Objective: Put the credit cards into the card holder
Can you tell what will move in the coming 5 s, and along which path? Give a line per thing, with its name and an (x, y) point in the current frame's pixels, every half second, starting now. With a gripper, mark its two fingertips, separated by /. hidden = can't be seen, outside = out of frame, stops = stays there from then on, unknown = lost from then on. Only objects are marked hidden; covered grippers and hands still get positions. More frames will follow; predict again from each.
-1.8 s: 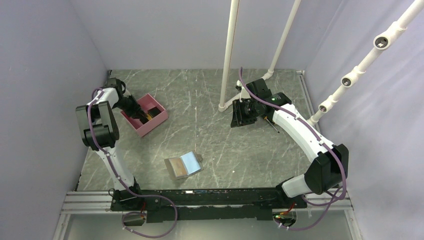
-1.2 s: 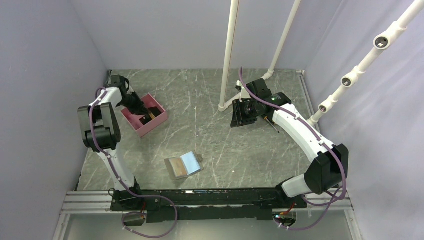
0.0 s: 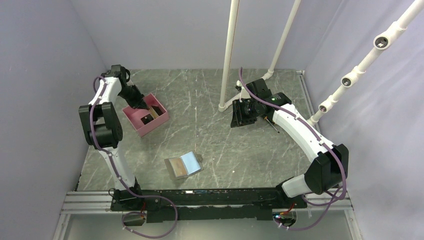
orange credit card: (152, 111) (153, 109) (154, 106) (154, 104) (179, 115) (187, 121) (190, 128) (193, 149) (194, 164) stops
robot's left gripper: (149, 109)/(149, 109) (146, 110)/(146, 110) (149, 109)/(149, 109) (148, 100)/(148, 100) (176, 115)/(176, 115) (180, 119)/(180, 119) (182, 125)/(182, 125) (164, 157)/(176, 146) (165, 172)/(173, 162) (170, 165)/(171, 164) (172, 162)/(172, 162)
robot's right gripper: (232, 126)/(237, 125) (232, 128)/(237, 127) (231, 128)/(237, 127) (221, 128)/(228, 128) (194, 128)/(201, 132) (193, 125)/(194, 127) (193, 127)/(193, 127) (199, 148)/(199, 148) (197, 163)/(197, 163) stops

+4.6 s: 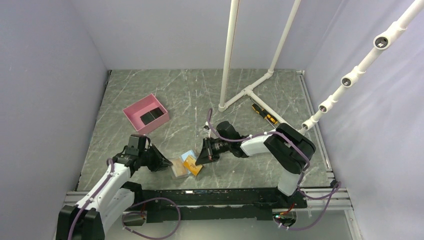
orange credit card: (193, 165) (191, 162) stops
robot's right gripper: (196, 164)/(196, 164) (196, 164)/(196, 164) (194, 161)/(194, 161) (192, 157)/(192, 157) (191, 156)/(191, 156) (191, 158)/(192, 158) (189, 157)/(193, 157) (188, 158)/(190, 158) (185, 159)/(192, 158) (189, 159)/(195, 157) (194, 159)/(196, 159)

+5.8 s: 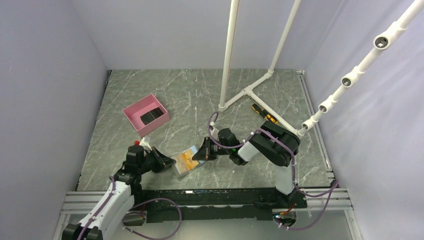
robot's left gripper: (175, 161)/(175, 161) (175, 161)/(175, 161) (175, 161)/(175, 161) (175, 160)/(175, 160) (175, 160)/(176, 160) (175, 158)/(175, 158) (172, 160)/(175, 158) (174, 162)/(174, 162) (174, 159)/(174, 159) (174, 161)/(174, 161) (167, 160)/(177, 151)
robot's right gripper: (192, 159)/(193, 159) (191, 159)/(191, 159) (188, 161)/(188, 161) (185, 162)/(189, 161) (186, 164)/(192, 162) (183, 167)/(187, 165) (186, 162)/(191, 161) (185, 161)/(190, 160) (185, 156)/(190, 155) (180, 159)/(185, 155) (187, 152)/(196, 146)

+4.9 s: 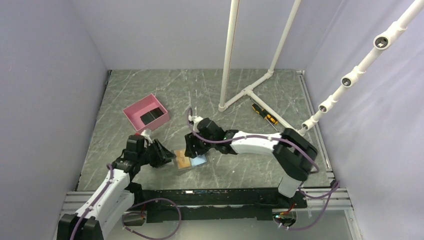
robot's left gripper: (171, 159)/(175, 155) (152, 146)/(165, 133) (136, 119)/(150, 109) (139, 116)/(149, 108) (140, 120)/(151, 111) (140, 119)/(150, 113) (142, 119)/(149, 114) (143, 117)/(149, 114) (144, 117)/(152, 113) stops
robot's right gripper: (186, 154)/(193, 150) (204, 130)/(213, 125) (221, 109)/(228, 107) (236, 109)/(242, 108) stops

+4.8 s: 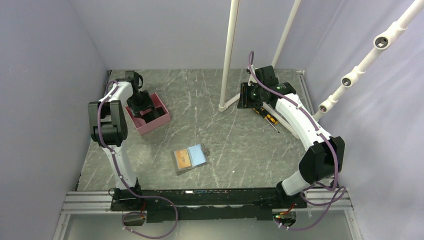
black credit card: (150, 116) (151, 116) (152, 114) (155, 113) stops
pink box: (148, 114) (150, 113) (151, 112) (154, 111) stops
robot's left gripper: (144, 118)/(154, 113) (145, 116)/(153, 112) (146, 112)/(154, 107) (149, 110)/(155, 106) (152, 110)/(157, 107) (154, 109)/(160, 105) (157, 107)/(162, 103) (152, 111)/(163, 104) (152, 116)/(165, 108) (154, 116)/(163, 110) (156, 116)/(157, 115)

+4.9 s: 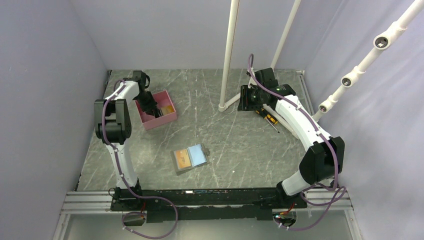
black credit card: (157, 112) (155, 111) (157, 107) (180, 126) (185, 133) (188, 135) (189, 132) (188, 132) (188, 138) (184, 154) (185, 160)
robot's left gripper: (156, 115)/(158, 115) (155, 113)/(155, 113) (154, 97)/(154, 97) (186, 126)/(186, 126) (193, 134)/(193, 134) (192, 132)/(192, 132) (193, 133)/(193, 133) (188, 142)/(190, 141) (188, 140)/(188, 140) (183, 157)/(183, 157) (185, 162)/(185, 162)
robot's right gripper: (239, 109)/(245, 109) (238, 111)/(245, 111) (234, 115)/(241, 115) (194, 142)/(200, 141) (191, 143)/(193, 144) (196, 140)/(198, 141) (191, 142)/(191, 142) (191, 139)/(192, 139) (192, 144)/(193, 144) (194, 147)/(195, 147) (200, 153)/(200, 153)

